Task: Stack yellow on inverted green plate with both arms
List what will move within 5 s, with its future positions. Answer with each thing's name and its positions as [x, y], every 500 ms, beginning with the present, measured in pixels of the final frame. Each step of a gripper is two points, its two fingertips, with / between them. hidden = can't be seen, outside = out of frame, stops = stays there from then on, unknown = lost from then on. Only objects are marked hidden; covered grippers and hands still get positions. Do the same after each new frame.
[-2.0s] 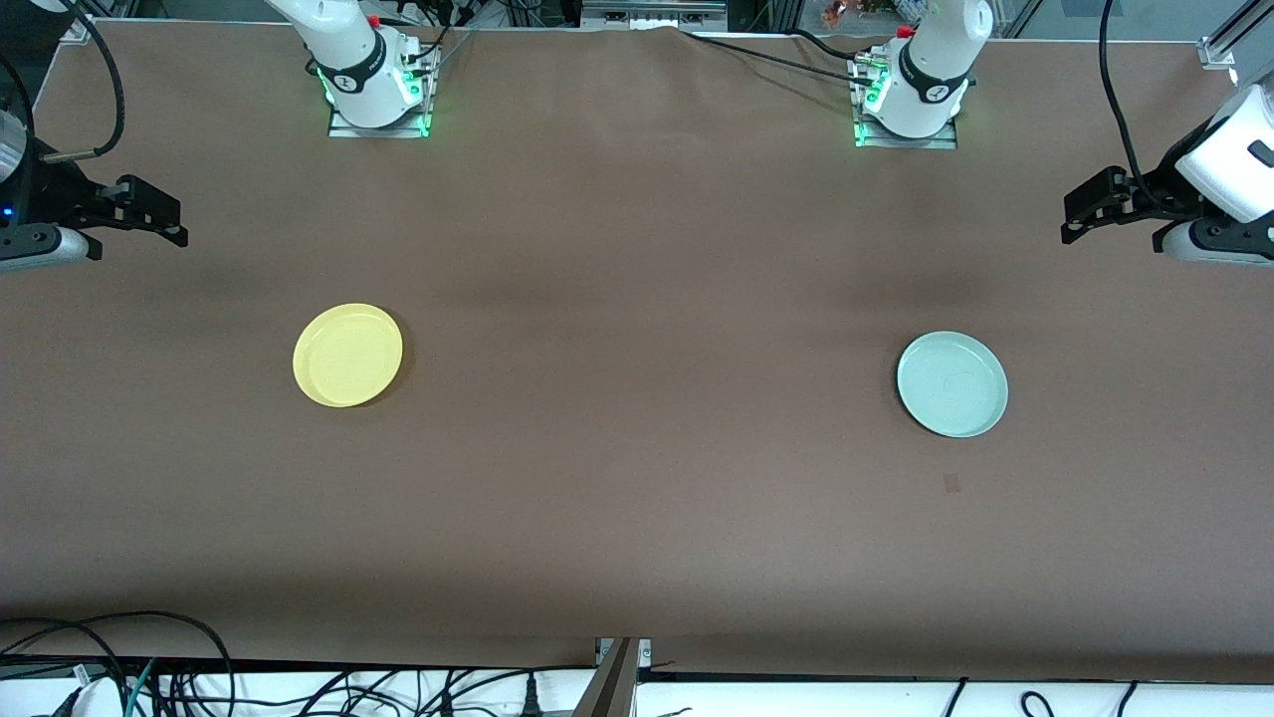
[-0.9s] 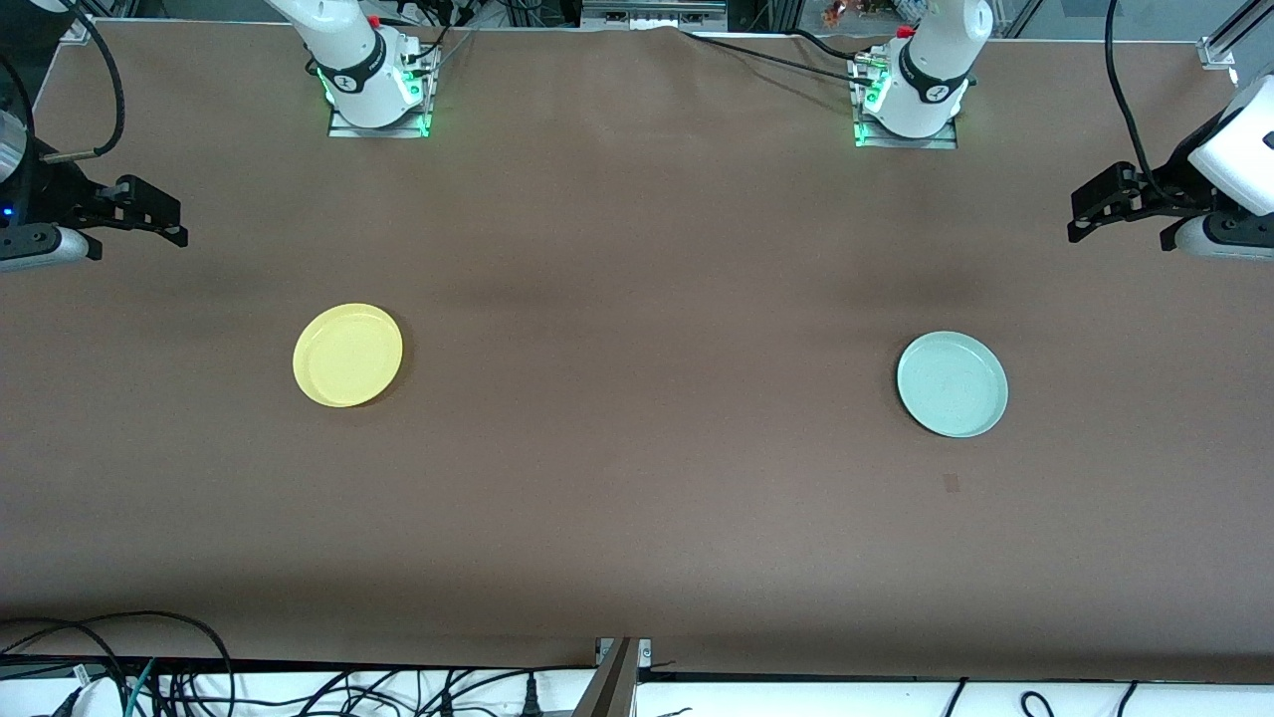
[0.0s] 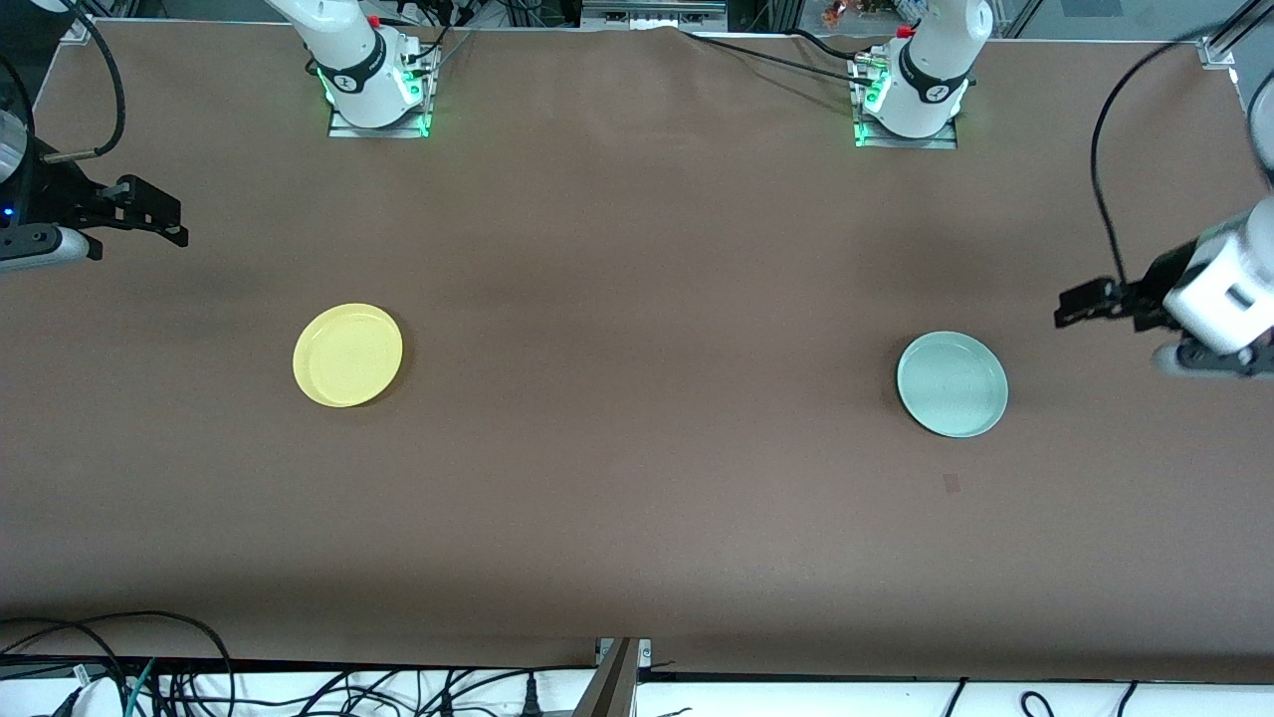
pale green plate: [952, 384] [952, 384] [952, 384] [952, 384] [951, 384] [948, 384] [946, 382] [925, 373] [873, 361] [793, 351] [729, 334]
robot's left gripper: [1059, 319]/[1132, 322] [1020, 381]/[1076, 378] [973, 371]/[1025, 371] [967, 368]/[1019, 372] [966, 369]/[1016, 371] [977, 373]/[997, 372] [995, 379]/[998, 379] [992, 373]/[994, 374] [941, 360]/[944, 360] [826, 346]/[828, 346] [746, 307]/[747, 306]

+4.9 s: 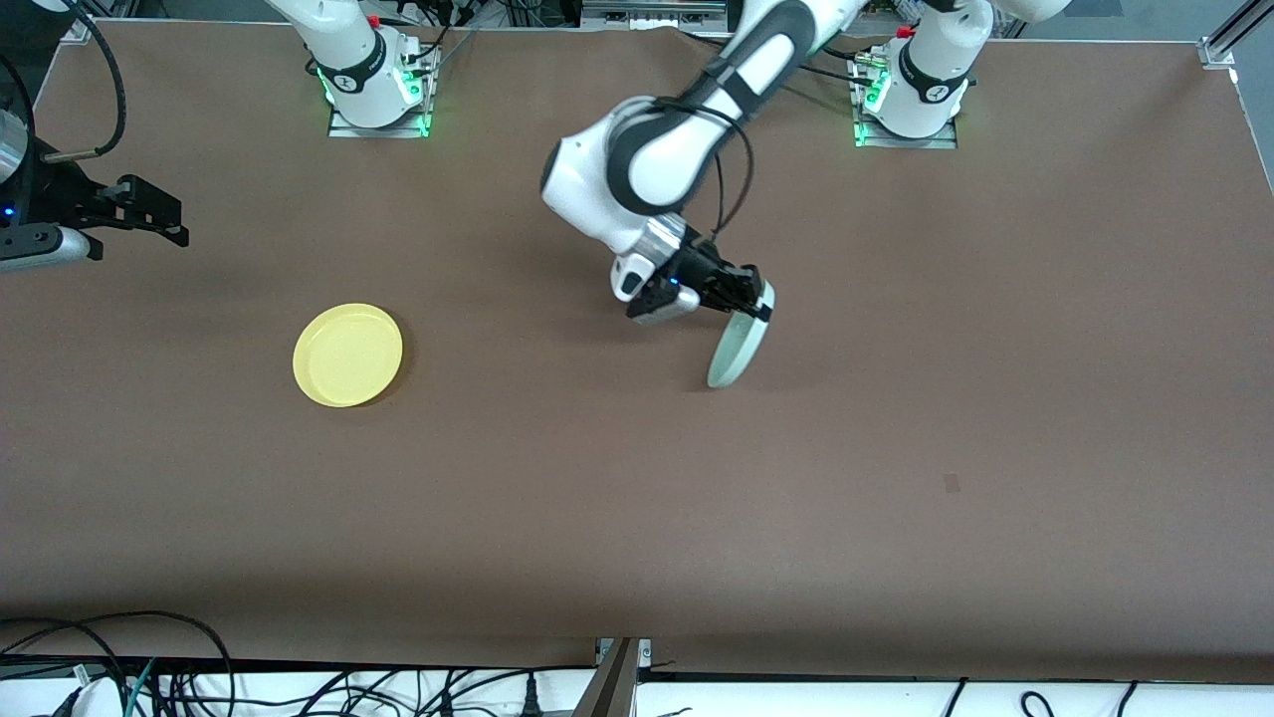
pale green plate: [741, 335] [697, 330] [654, 326] [634, 323] [613, 301] [588, 296] [585, 313] stops
robot's left gripper: [767, 315]/[768, 315] [685, 300]/[686, 300] [650, 304]/[651, 303] [638, 295]/[638, 295] [605, 274]/[610, 261] [564, 254]/[591, 241] [528, 292]/[572, 292] [512, 297]/[561, 297] [517, 322]/[572, 310] [569, 345]/[624, 319] [658, 321]/[723, 293]

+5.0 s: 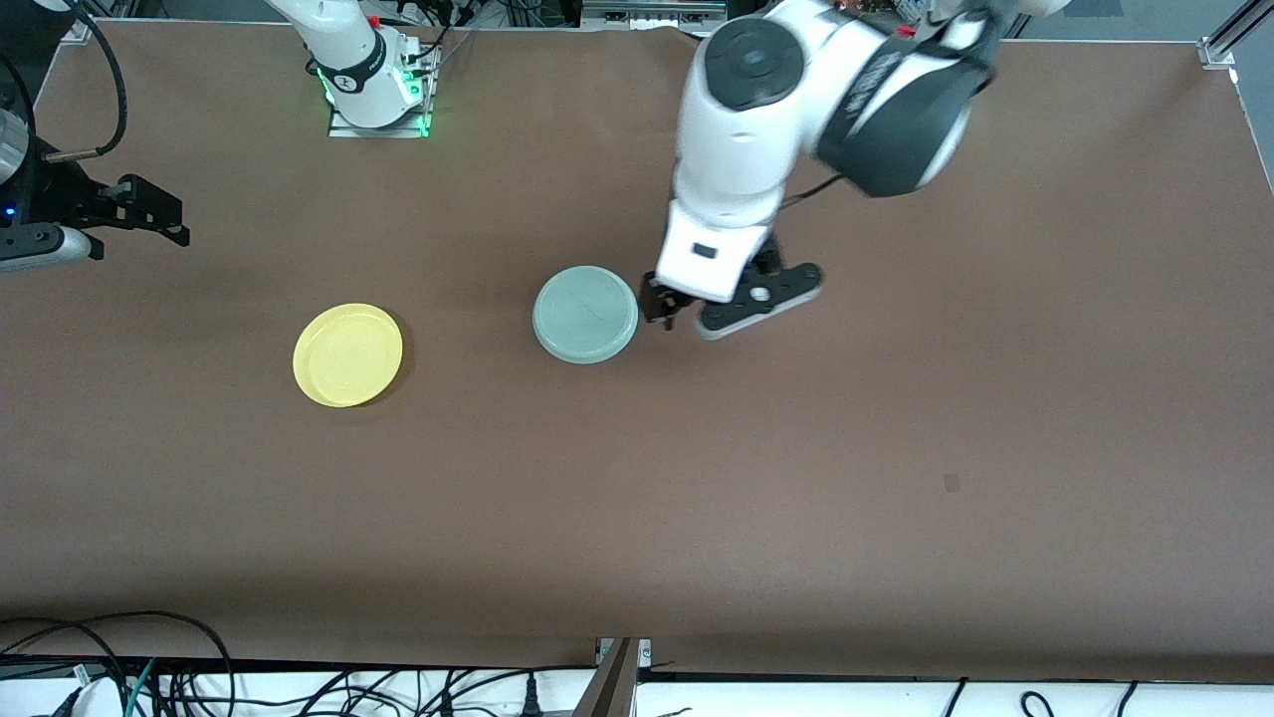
yellow plate: [348, 354] [348, 354] [348, 354] [348, 354] [348, 354] [352, 351] [402, 332] [477, 316] [555, 301] [585, 295] [585, 295]
robot's left gripper: [663, 320]/[729, 293] [868, 286]/[952, 281] [1087, 276]/[1175, 288] [1084, 264]/[1163, 270] [1082, 267]/[1160, 272] [1080, 272]/[1160, 277] [1064, 281]/[1142, 288] [1069, 278]/[1149, 286] [1068, 268]/[1149, 277] [1057, 268]/[1138, 278] [1057, 269]/[1138, 280]
robot's right gripper: [104, 252]/[183, 239] [124, 260]/[201, 247] [188, 321]/[250, 312] [263, 344]/[312, 343] [290, 345]/[322, 345] [304, 348]/[306, 348] [339, 339]/[340, 339] [473, 304]/[474, 304] [526, 307]/[527, 307] [537, 311]/[538, 311] [505, 335]/[539, 320]

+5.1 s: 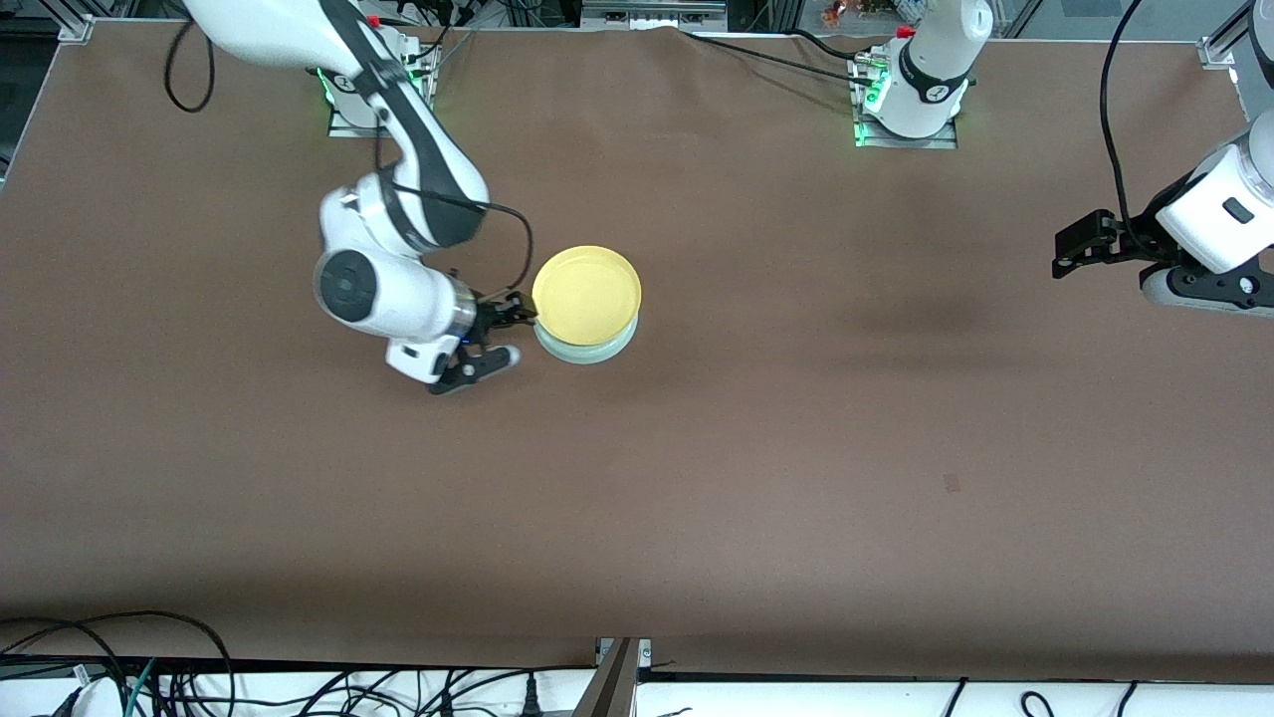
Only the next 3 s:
robot's right gripper: [488, 338]/[529, 320] [320, 319]/[383, 300] [209, 307]/[288, 291] [162, 310]/[247, 299] [151, 294]/[236, 288] [118, 254]/[199, 251] [89, 224]/[171, 226]

